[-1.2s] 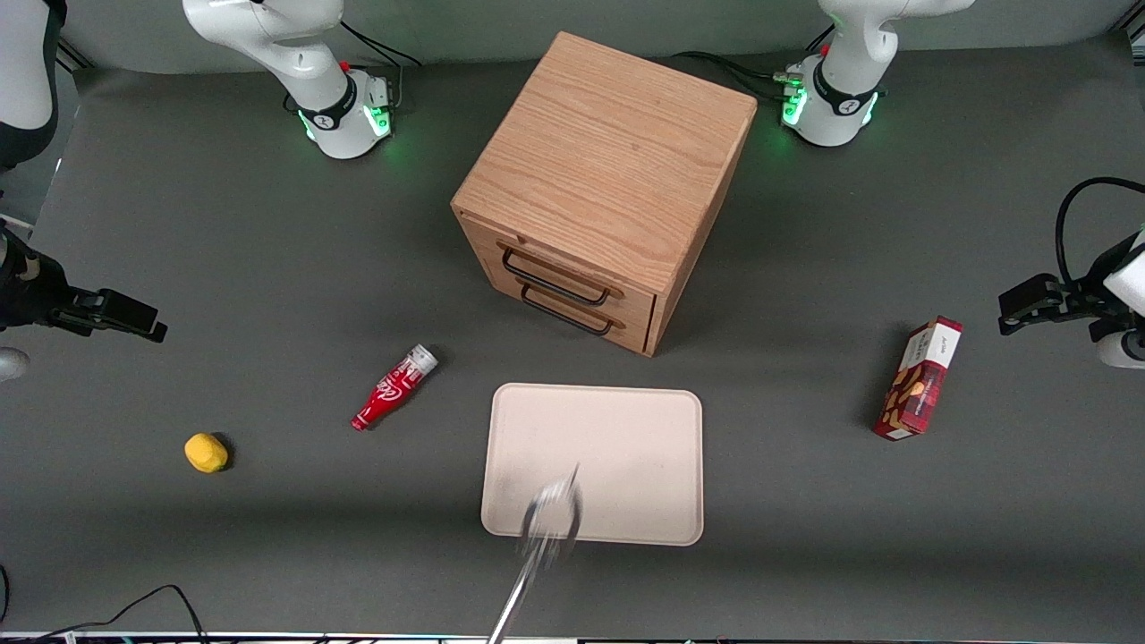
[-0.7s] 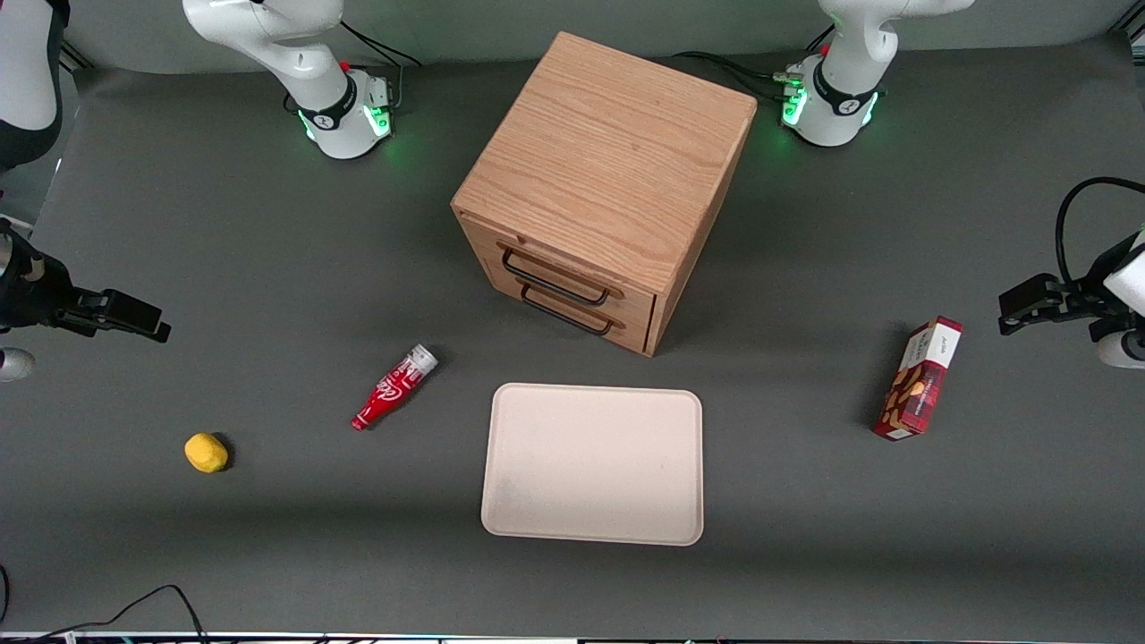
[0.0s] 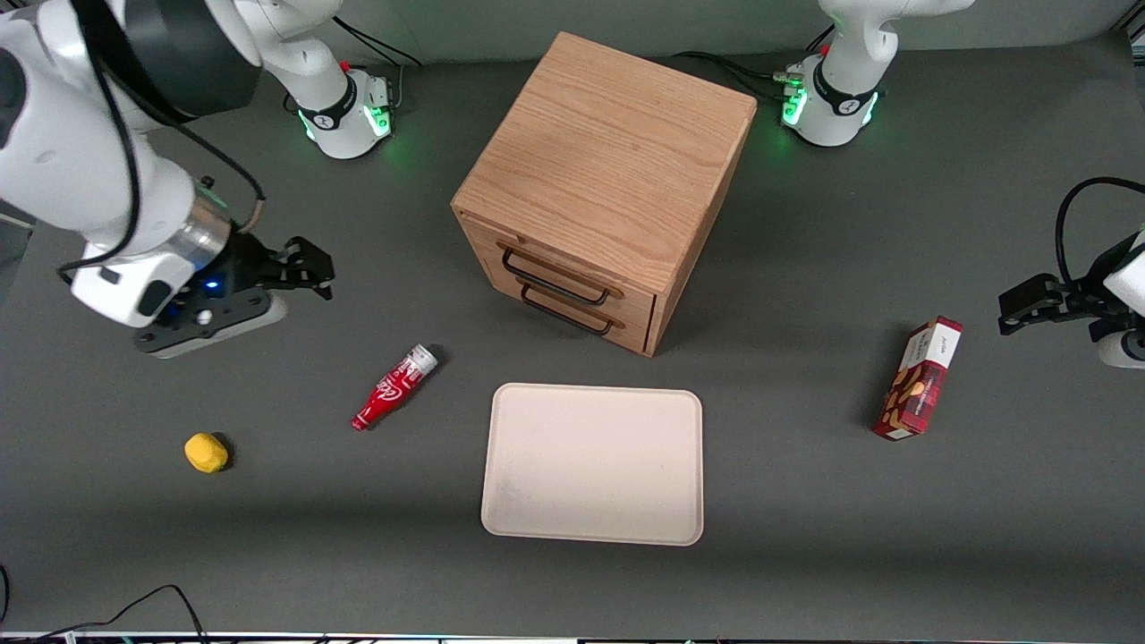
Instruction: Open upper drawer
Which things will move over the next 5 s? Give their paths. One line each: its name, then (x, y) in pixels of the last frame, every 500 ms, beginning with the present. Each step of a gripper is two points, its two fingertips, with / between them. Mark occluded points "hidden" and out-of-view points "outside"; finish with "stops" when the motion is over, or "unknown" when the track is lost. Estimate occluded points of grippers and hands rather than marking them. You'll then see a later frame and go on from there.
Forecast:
wooden upper drawer: (596, 204) (596, 204) (596, 204) (596, 204) (596, 204) (591, 212) (577, 239) (557, 277) (538, 313) (524, 339) (521, 345)
gripper: (257, 318)/(327, 294) (370, 321)/(421, 272) (463, 333)/(501, 282) (517, 325)/(548, 275) (534, 331)/(564, 283) (529, 347)/(558, 297) (506, 381)/(535, 330) (466, 417)/(494, 363) (436, 460)/(465, 405) (404, 499)/(440, 443) (393, 485)/(445, 435)

